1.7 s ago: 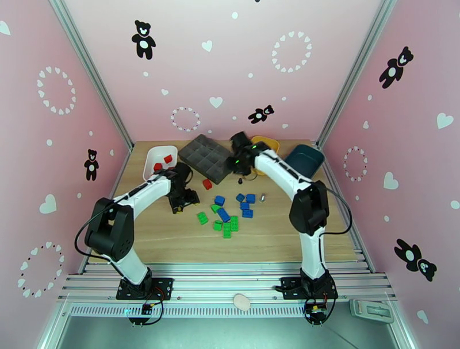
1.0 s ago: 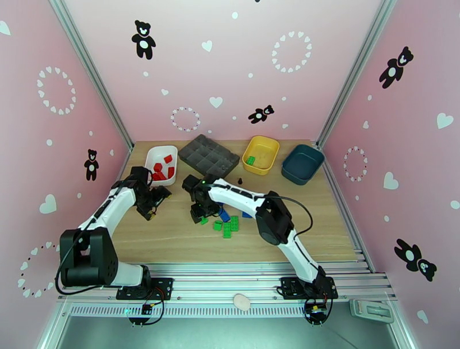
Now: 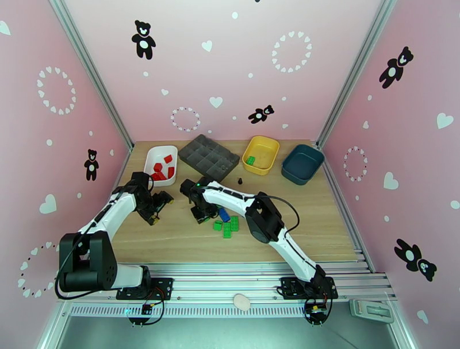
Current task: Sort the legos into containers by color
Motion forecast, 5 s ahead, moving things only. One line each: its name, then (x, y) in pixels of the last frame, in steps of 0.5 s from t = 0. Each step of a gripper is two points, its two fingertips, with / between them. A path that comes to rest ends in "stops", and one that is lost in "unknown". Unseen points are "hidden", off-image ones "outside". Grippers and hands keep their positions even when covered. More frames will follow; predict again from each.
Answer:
green lego brick: (205, 218) (224, 199) (242, 181) (261, 163) hidden (261, 162) (261, 162) (261, 162) (261, 162) (261, 162) hidden
long green lego brick: (234, 223) (234, 223) (234, 223) (234, 223) (234, 223) (234, 223) hidden hidden hidden (227, 218) (235, 209)
left gripper: (155, 222)/(172, 202) (175, 214)/(192, 196) (195, 205)/(212, 191) (215, 197)/(232, 185) (198, 204)/(216, 192) (190, 211)/(208, 200) (186, 212)/(204, 201) (180, 214)/(199, 201) (180, 215)/(198, 202) (180, 215)/(198, 202) (189, 207)/(208, 193)
right gripper: (201, 220)/(209, 216) (219, 200)/(229, 199) (237, 180)/(248, 181) (255, 160)/(268, 164) (239, 186)/(255, 187) (232, 219)/(248, 216) (231, 237)/(246, 232) (226, 236)/(239, 231) (224, 230)/(236, 225) (221, 220)/(232, 218) (230, 210)/(240, 209)

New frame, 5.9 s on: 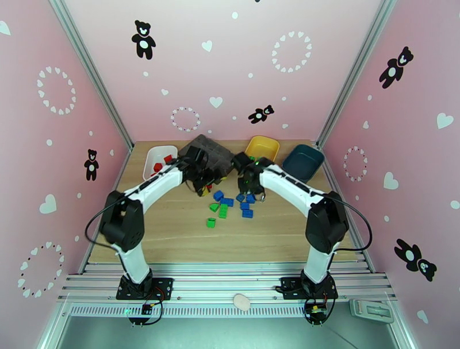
long green lego brick: (249, 192) (256, 177) (262, 163) hidden (262, 166) (262, 166) (262, 166) (262, 166) (262, 166) hidden (262, 166)
long green lego brick: (223, 211) (223, 211) (223, 211) (223, 211) (223, 211) (223, 211) (228, 207) (235, 201) (246, 186) (258, 165) (257, 162)
left gripper: (205, 194)/(225, 178) (215, 185)/(233, 169) (224, 175)/(241, 160) (196, 202)/(215, 191) (181, 213)/(201, 200) (178, 216)/(197, 202) (184, 212)/(204, 198) (193, 208)/(212, 193) (212, 193)/(230, 178) (232, 173)/(248, 158) (225, 174)/(242, 159)
right gripper: (244, 192)/(254, 192) (250, 173)/(262, 176) (255, 155)/(269, 159) (233, 184)/(249, 185) (219, 209)/(234, 208) (215, 214)/(229, 211) (221, 208)/(233, 206) (229, 201)/(240, 200) (241, 185)/(251, 186) (254, 163)/(264, 165) (256, 156)/(268, 160)

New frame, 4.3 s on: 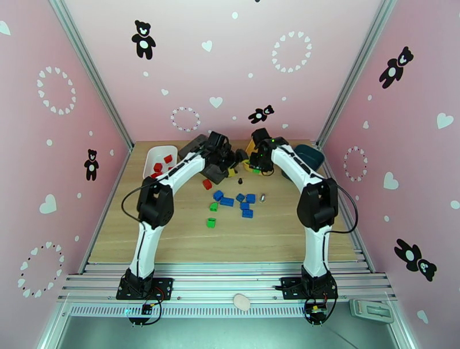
small green lego brick: (211, 223) (211, 223) (211, 223) (211, 223) (211, 223) (211, 222) (215, 218) (232, 198) (248, 178) (262, 162) hidden
left gripper: (232, 175)/(249, 162) (233, 169)/(248, 153) (209, 186)/(227, 173) (181, 206)/(200, 192) (164, 215)/(181, 196) (160, 218)/(178, 198) (165, 216)/(182, 196) (188, 200)/(204, 181) (210, 183)/(226, 166) (225, 172)/(241, 156) (209, 183)/(227, 168)
right gripper: (253, 167)/(262, 169) (257, 157)/(266, 160) (245, 166)/(260, 170) (222, 198)/(237, 197) (205, 229)/(218, 223) (204, 226)/(217, 221) (210, 218)/(220, 214) (227, 196)/(237, 195) (244, 175)/(254, 176) (256, 158)/(266, 162) (247, 165)/(261, 168)

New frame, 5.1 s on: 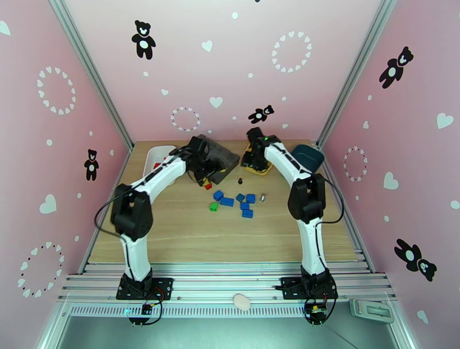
small green lego brick: (213, 207) (213, 207) (213, 207) (214, 206) (217, 203) (229, 187) (246, 174) (263, 160) hidden hidden hidden
left gripper: (206, 185)/(224, 170) (175, 206)/(191, 188) (164, 217)/(181, 196) (163, 219)/(179, 197) (169, 215)/(185, 195) (194, 200)/(211, 182) (204, 188)/(222, 173) (214, 176)/(232, 163) (204, 182)/(222, 173) (197, 186)/(212, 180) (199, 188)/(213, 182)
right gripper: (245, 166)/(259, 169) (211, 205)/(225, 202) (207, 209)/(221, 205) (208, 209)/(219, 205) (212, 204)/(221, 201) (224, 187)/(234, 186) (241, 171)/(252, 173) (258, 155)/(270, 161) (245, 169)/(260, 172) (231, 187)/(248, 187) (236, 190)/(253, 190)

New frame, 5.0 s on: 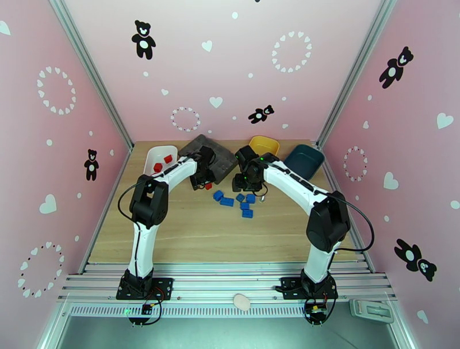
red lego brick: (207, 184) (207, 184) (206, 185) (189, 176) (165, 171) (160, 174) hidden (160, 175) stops
left gripper: (199, 188)/(213, 182) (201, 188)/(213, 183) (201, 188)/(210, 184) (185, 179)/(194, 175) (160, 173)/(170, 167) (156, 175)/(171, 166) (185, 191)/(204, 183) (201, 200)/(219, 192) (200, 201)/(219, 193) (198, 202)/(217, 192) (214, 194)/(234, 184)
right gripper: (236, 190)/(253, 190) (236, 190)/(253, 190) (236, 190)/(253, 190) (223, 190)/(239, 189) (198, 186)/(214, 185) (203, 191)/(220, 190) (226, 206)/(243, 205) (238, 217)/(254, 216) (240, 216)/(254, 215) (240, 213)/(252, 212) (253, 199)/(264, 199)

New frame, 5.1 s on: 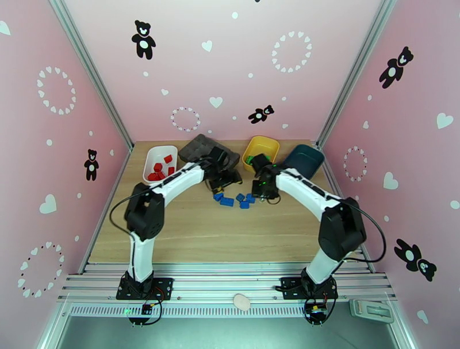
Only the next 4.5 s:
small blue lego brick: (218, 195) (218, 195) (218, 195) (218, 195) (218, 195) (218, 195) (218, 195) (221, 195) (221, 194) (232, 182)
left gripper: (218, 192)/(239, 182) (238, 182)/(257, 171) (245, 180)/(262, 168) (232, 179)/(250, 168) (212, 185)/(231, 173) (193, 196)/(212, 182) (175, 207)/(193, 192) (174, 207)/(193, 192) (180, 206)/(198, 191) (202, 192)/(220, 178)
right gripper: (256, 195)/(267, 196) (281, 178)/(292, 181) (292, 168)/(302, 172) (290, 164)/(303, 170) (271, 172)/(285, 176) (242, 185)/(256, 184) (213, 198)/(226, 193) (216, 196)/(226, 192) (216, 195)/(226, 192) (227, 182)/(237, 182)

